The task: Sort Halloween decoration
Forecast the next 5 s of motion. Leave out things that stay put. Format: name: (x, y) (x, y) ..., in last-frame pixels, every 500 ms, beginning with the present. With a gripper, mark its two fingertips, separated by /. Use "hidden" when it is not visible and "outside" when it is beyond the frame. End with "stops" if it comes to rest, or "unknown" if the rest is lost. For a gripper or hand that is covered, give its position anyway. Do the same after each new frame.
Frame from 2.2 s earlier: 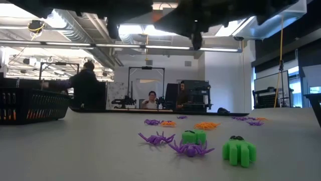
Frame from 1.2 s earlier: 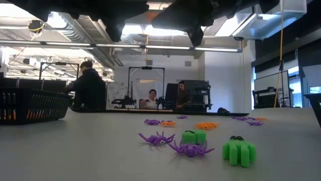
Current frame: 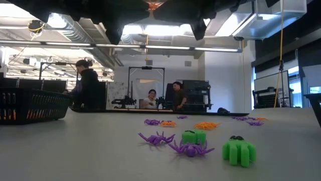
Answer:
orange toy spider: (153, 7) (153, 4) (147, 8) (124, 38) (74, 61) (59, 62) (58, 59) (59, 59) (58, 59) hidden hidden
robot's left gripper: (148, 12)/(148, 7) (148, 11)/(147, 6) (148, 9)/(148, 9) (139, 34)/(139, 34) (66, 63)/(66, 63) (48, 64)/(48, 64) (49, 61)/(49, 61) (51, 61)/(51, 61) (48, 61)/(48, 61) (47, 62)/(48, 58) (50, 60)/(50, 56)
robot's right gripper: (155, 16)/(155, 16) (153, 10)/(153, 10) (152, 14)/(152, 14) (154, 14)/(156, 25) (160, 21)/(164, 35) (160, 21)/(164, 34) (160, 21)/(164, 35) (160, 21)/(164, 35) (160, 21)/(164, 35) (160, 21)/(164, 35) (175, 45)/(178, 55)

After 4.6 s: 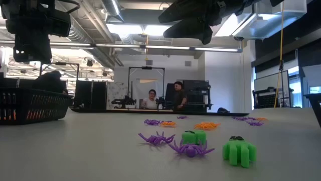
orange toy spider: hidden hidden hidden hidden hidden hidden (284, 101) (219, 36) (169, 21) (146, 21) (143, 7)
robot's left gripper: (47, 62)/(48, 58) (53, 57)/(53, 53) (79, 52)/(79, 48) (94, 55)/(94, 51) (104, 53)/(104, 48) (105, 53)/(105, 48) (106, 51)/(106, 47) (134, 24)/(133, 19) (151, 20)/(151, 14) (147, 16)/(145, 10) (137, 5)/outside
robot's right gripper: (160, 21)/(164, 35) (188, 57)/(191, 65) (274, 97)/(273, 98) (315, 95)/(313, 95) outside outside (309, 115)/(309, 115) (214, 38)/(214, 39) (167, 31)/(167, 31) (145, 35)/(145, 35) (147, 17)/(147, 17)

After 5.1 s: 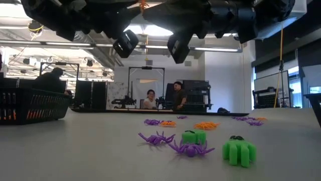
orange toy spider: (143, 4) (139, 19) (142, 50) (142, 83) (153, 124) stops
orange toy spider: (168, 124) (168, 124) (168, 124) (168, 124) (176, 124) (174, 124) (173, 124) (172, 124) (165, 114) (151, 88) (138, 73)
robot's left gripper: (140, 7)/(136, 1) (145, 15)/(142, 10) (142, 46)/(141, 40) (141, 46)/(141, 46) (135, 53)/(135, 53) (137, 57)/(137, 57) (139, 62)/(138, 58) (139, 60)/(139, 57) (139, 61)/(139, 57) (142, 59)/(141, 55) (139, 73)/(139, 70)
robot's right gripper: (145, 16)/(145, 16) (141, 27)/(141, 27) (142, 44)/(142, 44) (142, 43)/(142, 43) (149, 53)/(149, 53) (183, 105)/(184, 109) (177, 115)/(179, 118) (176, 126)/(177, 127) (176, 122)/(176, 122) (154, 88)/(154, 88) (147, 76)/(147, 76)

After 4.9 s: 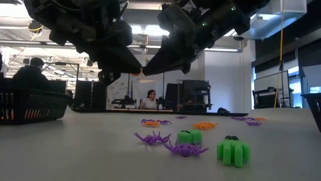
orange toy spider: (137, 72) (141, 77) (141, 78) (137, 73) (133, 66) (133, 65) (134, 64) (133, 60) (129, 60) (115, 76) (95, 85)
robot's left gripper: (139, 70)/(139, 67) (140, 74)/(140, 70) (140, 74)/(140, 71) (134, 69)/(133, 66) (134, 56)/(132, 52) (131, 55)/(130, 50) (130, 65)/(128, 58) (132, 61)/(129, 55) (131, 60)/(129, 55) (128, 61)/(128, 61) (89, 91)/(89, 91)
robot's right gripper: (145, 73)/(145, 73) (152, 81)/(152, 81) (147, 74)/(147, 74) (147, 72)/(147, 72) (140, 60)/(140, 60) (139, 60)/(139, 60) (139, 58)/(139, 58) (135, 53)/(135, 53) (135, 55)/(135, 55) (136, 52)/(136, 54) (153, 44)/(154, 55)

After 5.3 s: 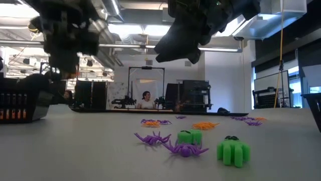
orange toy spider: (72, 74) (39, 66) (33, 68) hidden hidden hidden hidden hidden hidden hidden hidden
black plastic basket: (24, 106) (24, 106) (24, 106) (24, 106) (24, 106) (32, 106) stops
robot's left gripper: (72, 74)/(72, 74) (36, 65)/(36, 65) (32, 69)/(32, 68) (39, 75)/(39, 74) (38, 100)/(39, 100) (61, 95)/(62, 94) (77, 74)/(76, 72) (108, 41)/(107, 38) (124, 45)/(123, 42) (130, 40)/(128, 34) (130, 39)/(128, 32)
robot's right gripper: (156, 52)/(158, 60) (157, 56)/(159, 63) (157, 57)/(159, 64) (159, 58)/(161, 65) (158, 58)/(161, 65) (158, 58)/(161, 65) (167, 59)/(168, 64) (221, 82)/(224, 81) (254, 102)/(258, 101) (253, 107)/(260, 106) (258, 119)/(264, 117)

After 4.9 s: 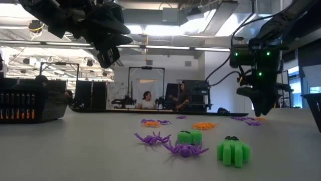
orange toy spider: (261, 119) (258, 119) (251, 113) (207, 71) (172, 41) (147, 49) (145, 48) (145, 48) (144, 50) (142, 57) (142, 59)
robot's left gripper: (130, 39)/(129, 32) (129, 38)/(127, 31) (128, 40)/(126, 34) (131, 42)/(130, 35) (139, 46)/(139, 40) (136, 48)/(138, 42) (138, 50)/(140, 44) (138, 49)/(140, 43) (138, 51)/(140, 45) (135, 58)/(137, 53) (135, 59)/(138, 53)
robot's right gripper: (256, 116)/(262, 114) (261, 121)/(262, 121) (256, 115)/(256, 115) (213, 82)/(213, 82) (175, 46)/(175, 46) (153, 55)/(153, 55) (152, 55)/(152, 55) (153, 57)/(153, 57) (153, 57)/(153, 57) (149, 62)/(149, 62) (148, 60)/(148, 60)

